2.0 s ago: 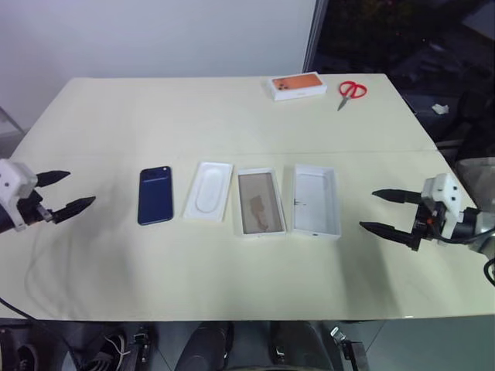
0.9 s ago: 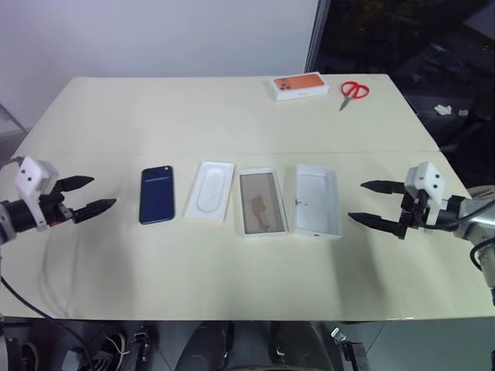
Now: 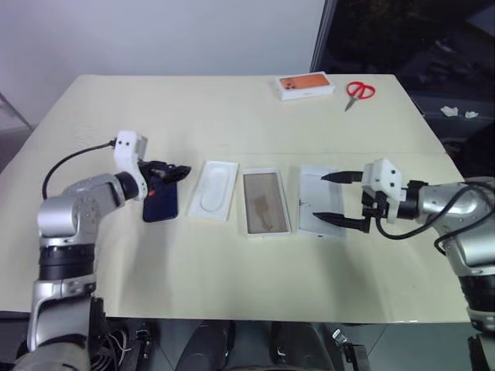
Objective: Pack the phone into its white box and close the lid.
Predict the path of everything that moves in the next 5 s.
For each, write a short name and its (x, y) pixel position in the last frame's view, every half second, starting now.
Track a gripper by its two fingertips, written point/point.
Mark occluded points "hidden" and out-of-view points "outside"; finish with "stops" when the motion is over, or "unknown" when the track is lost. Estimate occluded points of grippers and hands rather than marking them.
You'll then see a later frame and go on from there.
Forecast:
white insert tray: (213, 189) (213, 189) (214, 189) (218, 191) (216, 189) (228, 191) (252, 195) (268, 201) (268, 201) (267, 201) (260, 200)
left gripper: (186, 168)/(191, 169) (206, 183)/(211, 180) (209, 188)/(213, 184) (206, 195)/(210, 188) (203, 192)/(206, 189) (214, 189)/(218, 187) (238, 188)/(241, 186) (247, 184)/(252, 182) (208, 168)/(223, 179) (175, 162)/(196, 182) (174, 158)/(196, 180)
right gripper: (320, 178)/(312, 214) (308, 171)/(298, 206) (304, 167)/(294, 204) (300, 161)/(288, 199) (303, 171)/(293, 207) (307, 182)/(297, 217) (307, 180)/(298, 215) (303, 179)/(295, 210) (281, 175)/(277, 190) (259, 177)/(258, 179) (253, 192)/(252, 195)

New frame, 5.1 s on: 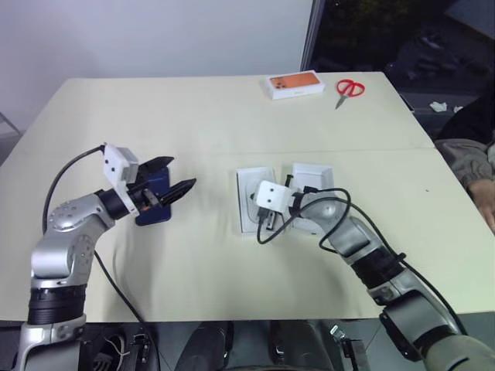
dark blue phone: (153, 196) (153, 196) (153, 196) (150, 197) (147, 199) (149, 198) (149, 198) (145, 199) (143, 199) (146, 198) (167, 196)
white insert tray: (259, 199) (254, 197) (254, 197) (250, 197) (246, 196) (247, 196) (247, 196) (244, 197) (242, 197) (242, 197) (248, 196)
white box base: (258, 201) (253, 199) (253, 199) (249, 199) (246, 199) (247, 199) (247, 199) (244, 199) (242, 199) (242, 199) (248, 197)
white box lid: (315, 199) (315, 199) (315, 199) (312, 199) (308, 198) stops
left gripper: (174, 158)/(196, 179) (178, 157)/(200, 179) (175, 155)/(198, 176) (176, 157)/(200, 178) (176, 157)/(200, 179) (177, 161)/(199, 183) (172, 167)/(194, 189) (154, 176)/(171, 188) (126, 192)/(130, 189) (130, 200)/(139, 192) (154, 199)/(167, 194)
right gripper: (251, 195)/(251, 198) (247, 192)/(246, 195) (255, 174)/(254, 176) (253, 193)/(252, 196) (244, 197)/(244, 200) (242, 184)/(242, 187) (255, 163)/(254, 165) (244, 167)/(243, 170) (187, 176)/(186, 179) (186, 200)/(185, 203) (187, 199)/(186, 202)

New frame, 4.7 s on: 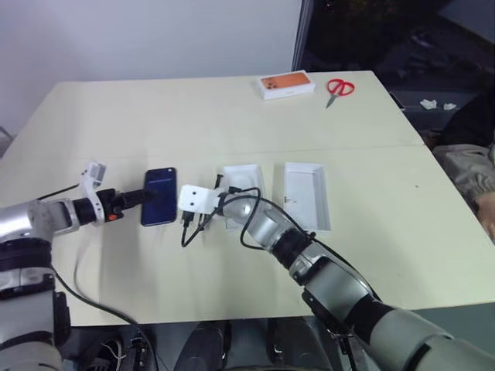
dark blue phone: (159, 196) (172, 196) (173, 193) (173, 192) (171, 196) (173, 199) (174, 197) (175, 196) (178, 181) (232, 178) (254, 193)
white insert tray: (244, 196) (250, 196) (249, 195) (247, 194) (248, 194) (250, 193) (252, 193) (252, 193) (258, 194) (260, 194) (263, 193)
white box base: (244, 198) (250, 197) (249, 196) (247, 196) (248, 196) (250, 195) (252, 195) (252, 195) (258, 196) (260, 196) (263, 196)
left gripper: (145, 200)/(156, 193) (160, 199)/(174, 194) (169, 199)/(181, 194) (176, 198)/(188, 190) (165, 199)/(177, 191) (168, 206)/(177, 200) (177, 211)/(182, 207) (179, 212)/(183, 209) (182, 199)/(186, 196) (234, 194)/(237, 190) (254, 208)/(258, 204)
right gripper: (185, 200)/(184, 203) (189, 199)/(188, 202) (189, 199)/(188, 202) (189, 199)/(189, 202) (189, 200)/(189, 203) (192, 200)/(191, 203) (194, 198)/(193, 202) (199, 192)/(197, 194) (228, 170)/(227, 172) (296, 176)/(288, 213) (304, 174)/(295, 210)

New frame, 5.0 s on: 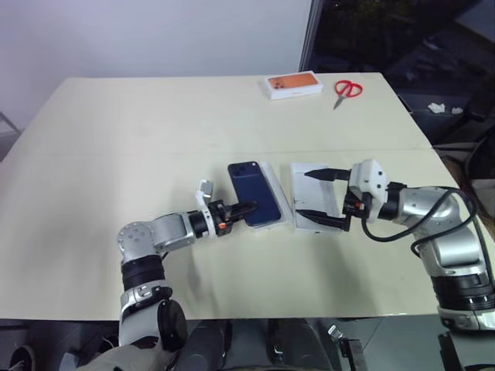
left gripper: (254, 208)/(258, 204) (251, 203)/(256, 198) (247, 199)/(253, 192) (238, 198)/(244, 191) (234, 189)/(237, 184) (229, 181)/(231, 178) (232, 185)/(235, 183) (230, 193)/(233, 191) (229, 200)/(231, 198) stops
right gripper: (304, 174)/(295, 210) (300, 175)/(292, 211) (296, 176)/(288, 212) (293, 174)/(284, 209) (287, 172)/(279, 195) (281, 169)/(274, 181) (278, 178)/(276, 183) (277, 184)/(275, 186) (277, 184)/(276, 186) (277, 192)/(276, 194) (266, 213)/(264, 216)

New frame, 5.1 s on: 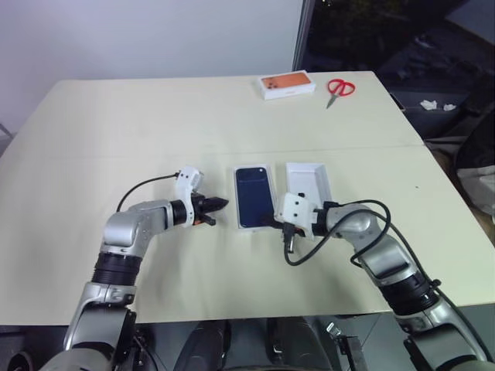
dark blue phone: (255, 197) (255, 197) (251, 198) (251, 197) (253, 197) (252, 200) (251, 209) stops
white insert tray: (255, 197) (255, 197) (252, 198) (252, 197) (253, 197) (252, 200) (251, 209) stops
white box base: (256, 199) (256, 199) (252, 199) (252, 199) (253, 199) (253, 202) (251, 211) stops
white box lid: (311, 197) (312, 197) (317, 202) stops
left gripper: (227, 202)/(229, 201) (227, 201)/(229, 199) (229, 207)/(230, 205) (230, 213)/(231, 212) (228, 198)/(229, 196) (231, 199)/(232, 197) (226, 206)/(229, 206) (215, 190)/(223, 197) (203, 174)/(218, 189) (202, 174)/(217, 195) (202, 179)/(218, 203)
right gripper: (262, 218)/(261, 221) (276, 188)/(275, 190) (274, 207)/(273, 209) (274, 213)/(273, 216) (274, 196)/(273, 198) (273, 193)/(272, 196) (274, 203)/(272, 207) (288, 195)/(277, 205) (303, 186)/(282, 203) (305, 193)/(283, 204) (301, 204)/(281, 208)

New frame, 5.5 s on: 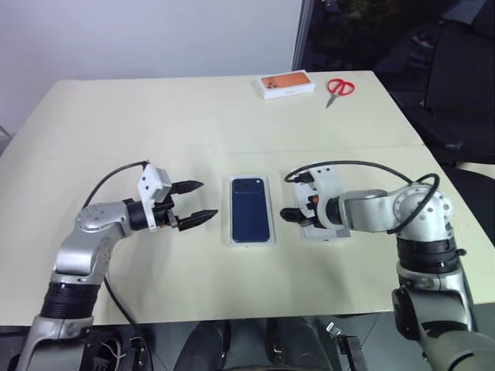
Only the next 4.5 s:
white box lid: (319, 202) (319, 203) (313, 201) (320, 191) (267, 154) (224, 176) (207, 194) (221, 199) (236, 199) (251, 205)
left gripper: (203, 184)/(218, 210) (206, 183)/(220, 210) (205, 183)/(220, 210) (205, 182)/(220, 208) (185, 162)/(203, 186) (168, 159)/(187, 181) (171, 166)/(186, 185) (201, 189)/(204, 192) (226, 197)/(229, 200) (240, 199)/(242, 202)
right gripper: (298, 215)/(280, 213) (297, 212)/(288, 211) (291, 214)/(287, 214) (294, 199)/(291, 198) (258, 165)/(254, 162) (221, 182)/(217, 178) (207, 197)/(203, 192) (223, 201)/(220, 195) (242, 201)/(239, 196) (258, 208)/(254, 203)

